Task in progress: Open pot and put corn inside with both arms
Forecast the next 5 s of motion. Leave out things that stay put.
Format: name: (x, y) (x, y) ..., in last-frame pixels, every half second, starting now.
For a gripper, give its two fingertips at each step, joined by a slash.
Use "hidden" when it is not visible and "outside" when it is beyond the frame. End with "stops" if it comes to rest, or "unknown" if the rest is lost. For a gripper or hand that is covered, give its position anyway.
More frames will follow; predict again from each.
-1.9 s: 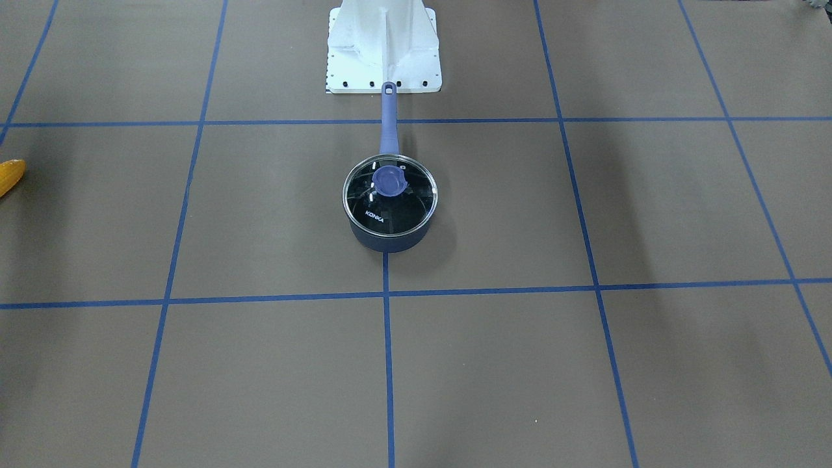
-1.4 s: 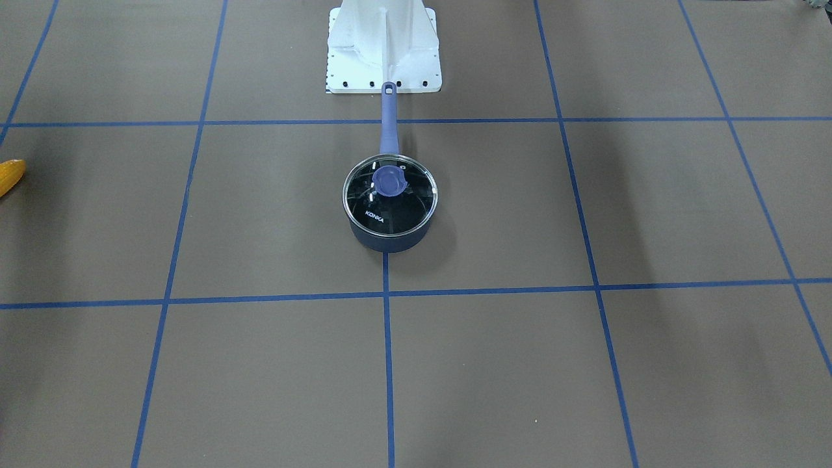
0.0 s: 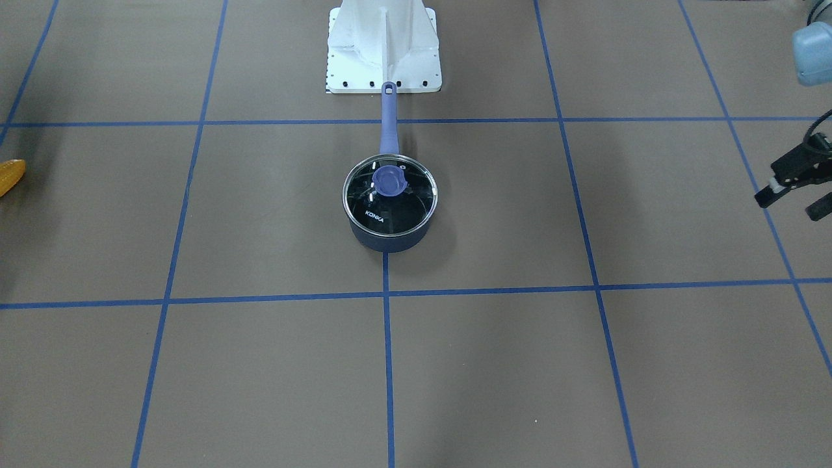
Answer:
yellow corn cob: (4, 179) (4, 179) (4, 179) (4, 178) (2, 171) (1, 165) (0, 161) (0, 161) (1, 163) (1, 177) hidden
robot's left gripper: (791, 218)/(743, 206) (665, 217)/(617, 209) (581, 202)/(529, 198) (540, 196)/(487, 193) (525, 195)/(472, 193) (523, 197)/(470, 195) (521, 200)/(468, 198) (521, 201)/(469, 200) (512, 201)/(459, 201) (474, 198)/(422, 198) (436, 186)/(384, 188)

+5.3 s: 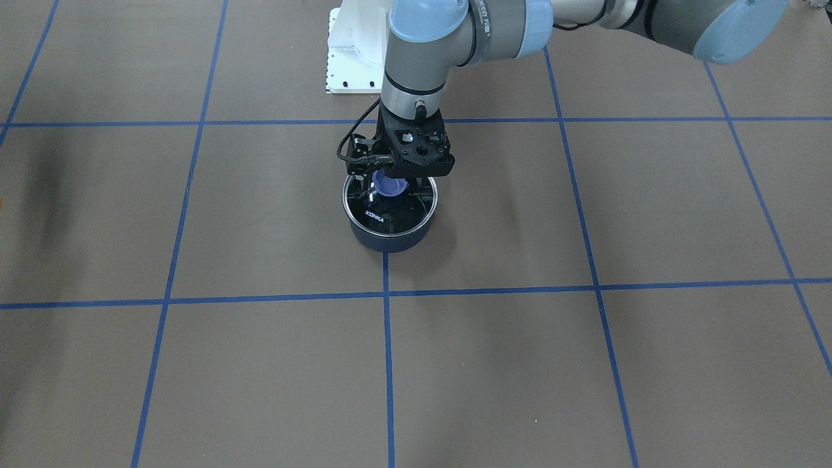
glass lid with blue knob: (390, 194) (390, 194) (390, 194) (388, 195) (390, 193) (396, 190) (442, 189) (517, 190) (564, 194) (611, 198) (648, 203)
yellow corn cob: hidden hidden hidden hidden hidden (1, 229) (46, 233) (121, 239) (186, 224) (250, 208) (306, 192)
robot's left gripper: (419, 185)/(367, 188) (414, 188)/(365, 192) (413, 187)/(366, 190) (406, 189)/(370, 191) (403, 189)/(372, 191) (403, 184)/(371, 185) (460, 177)/(426, 175) (535, 183)/(501, 179) (593, 191)/(562, 185) (655, 198)/(625, 191) (678, 204)/(650, 196)
robot's right gripper: outside outside outside outside outside outside (19, 269)/outside (136, 253)/(115, 248) (223, 236)/(202, 231) (296, 214)/(275, 210) (345, 192)/(325, 188)

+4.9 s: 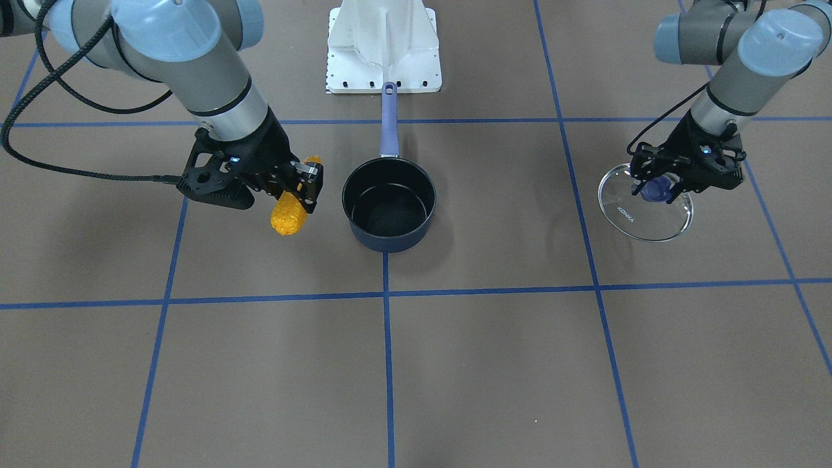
glass lid with blue knob: (645, 202) (656, 206) (667, 211) (667, 213) (667, 215) (666, 216) stops
yellow corn cob: (296, 196) (331, 182) (362, 169) (364, 168) (365, 167) (368, 169) (371, 174) (375, 179) (378, 193) (382, 202) (385, 208)
robot's left gripper: (674, 203)/(646, 195) (684, 208)/(656, 199) (686, 211)/(659, 203) (686, 214)/(659, 206) (686, 214)/(659, 206) (686, 214)/(658, 206) (695, 212)/(653, 199) (698, 209)/(656, 195) (703, 205)/(662, 192) stops
robot's right gripper: (334, 197)/(314, 194) (364, 181)/(345, 178) (370, 175)/(351, 173) (372, 174)/(353, 172) (373, 173)/(355, 170) (374, 173)/(356, 171) (378, 176)/(359, 174) (386, 183)/(367, 181) (388, 200)/(369, 197) (390, 204)/(371, 201) (400, 200)/(364, 194)

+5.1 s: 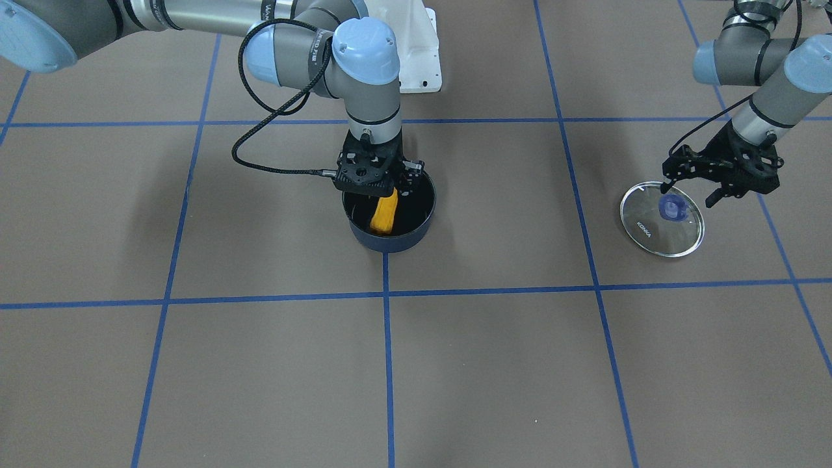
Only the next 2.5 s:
yellow corn cob: (386, 209) (404, 211) stops
robot's left gripper: (704, 204)/(663, 191) (740, 202)/(698, 188) (812, 198)/(766, 181) outside/(829, 179) outside outside
robot's right gripper: (402, 200)/(360, 194) (356, 241)/(304, 237) (164, 298)/(101, 301) outside outside outside

